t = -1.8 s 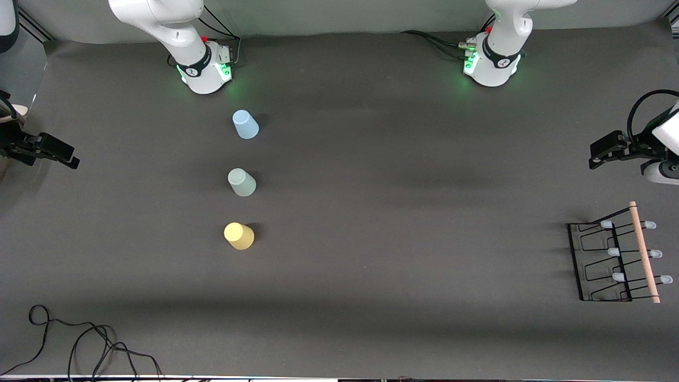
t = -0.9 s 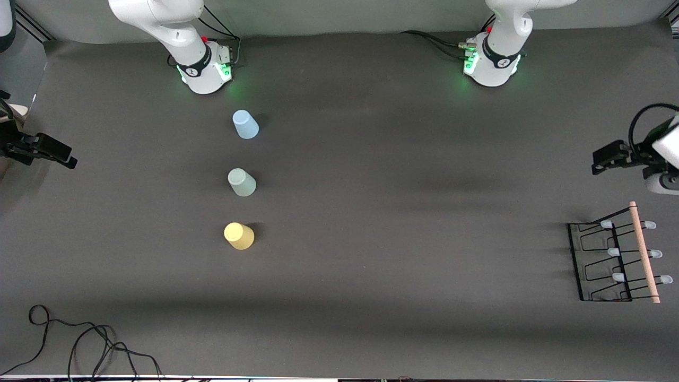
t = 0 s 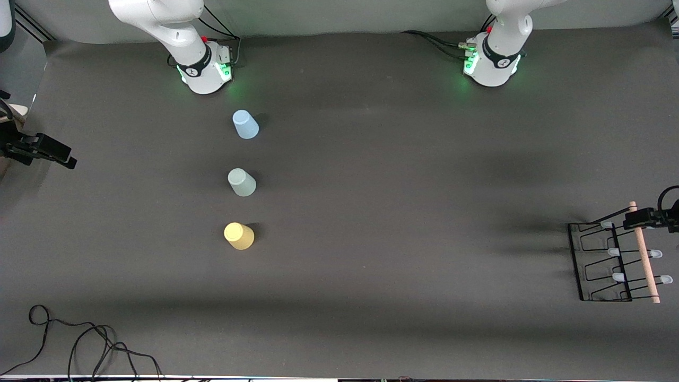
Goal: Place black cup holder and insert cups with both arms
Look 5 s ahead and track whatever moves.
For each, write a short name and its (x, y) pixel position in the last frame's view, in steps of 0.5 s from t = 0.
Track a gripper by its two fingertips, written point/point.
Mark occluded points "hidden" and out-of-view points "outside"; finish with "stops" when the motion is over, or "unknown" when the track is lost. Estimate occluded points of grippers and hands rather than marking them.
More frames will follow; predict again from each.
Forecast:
black wire cup holder with wooden handle: (616, 256) (616, 256) (616, 257) (602, 248) (548, 235) (451, 205) (384, 192) (358, 186) (341, 183) stops
robot's left gripper: (627, 225)/(669, 228) (626, 243)/(654, 246) (631, 248)/(641, 250) (619, 243)/(626, 244) (561, 225)/(568, 225) (452, 191)/(458, 190) (378, 176)/(384, 175) (337, 169)/(343, 169) (334, 169)/(339, 169) (330, 173)/(347, 173) (336, 186)/(371, 184)

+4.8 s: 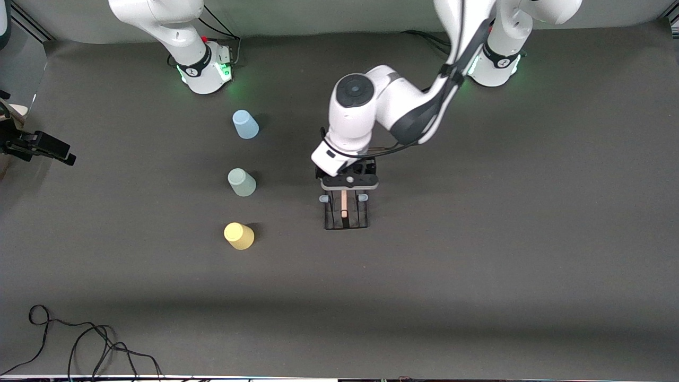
pale green cup: (242, 183) (242, 183) (242, 183) (242, 183) (242, 183) (242, 183) (242, 183) (242, 183) (242, 182) (256, 167) (296, 154)
robot's left gripper: (328, 183)/(360, 182) (375, 191)/(413, 188) (468, 205)/(510, 200) (574, 196)/(618, 191) (596, 168)/(643, 167) (605, 156)/(653, 157) (595, 157)/(642, 159) (589, 156)/(635, 159) stops
robot's right gripper: (33, 157)/(72, 161) (44, 154)/(81, 157) (96, 151)/(130, 158) (146, 162)/(177, 169) (194, 170)/(221, 178) (208, 172)/(233, 180) (221, 178)/(244, 186) (228, 179)/(248, 185) (228, 179)/(246, 184) (245, 162)/(263, 170) (287, 145)/(304, 155)

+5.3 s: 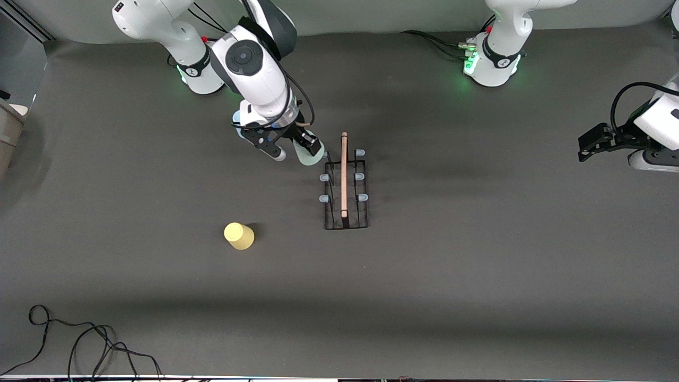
pale green cup: (309, 150) (323, 155) (325, 159) stops
yellow cup: (239, 236) (239, 236) (239, 236) (239, 236) (239, 236) (239, 236) (239, 236) (239, 235) (240, 229) (241, 223) (242, 217)
robot's right gripper: (297, 142)/(314, 153) (312, 148)/(328, 158) (313, 154)/(330, 165) (303, 150)/(327, 167) (235, 167)/(265, 181) (188, 206)/(218, 216) (209, 229)/(236, 238) (216, 236)/(242, 245) (224, 234)/(246, 241) (225, 228)/(243, 234) (223, 214)/(241, 222)

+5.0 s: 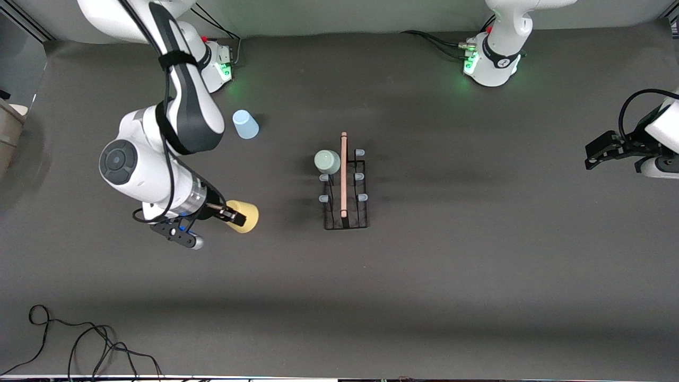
yellow cup: (242, 216) (281, 211) (312, 206) (314, 200) (316, 193) (318, 187) (322, 179) (321, 187) (328, 190) (331, 193) (332, 194)
robot's right gripper: (224, 214)/(242, 222) (269, 200)/(287, 212) (304, 200)/(320, 213) (313, 203)/(329, 216) (315, 199)/(332, 212) (298, 186)/(315, 200) (306, 176)/(322, 191) (304, 187)/(319, 202) (312, 190)/(326, 205) (317, 185)/(333, 203) (299, 186)/(320, 210)

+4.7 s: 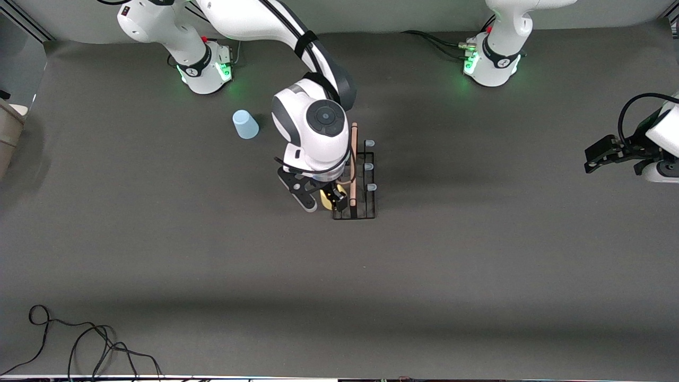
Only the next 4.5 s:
robot's left gripper: (588, 169)/(634, 171) (588, 170)/(634, 172) (588, 170)/(634, 172) (588, 174)/(633, 175) (588, 179)/(633, 180) (592, 180)/(637, 181) (598, 185)/(642, 183) stops
robot's right gripper: (314, 184)/(334, 207) (263, 181)/(287, 205) (157, 157)/(189, 176) (75, 159)/(111, 165) (74, 183)/(113, 185) (74, 181)/(112, 183) (67, 180)/(106, 182) (67, 169)/(107, 170) (75, 164)/(114, 164) (64, 164)/(103, 165)

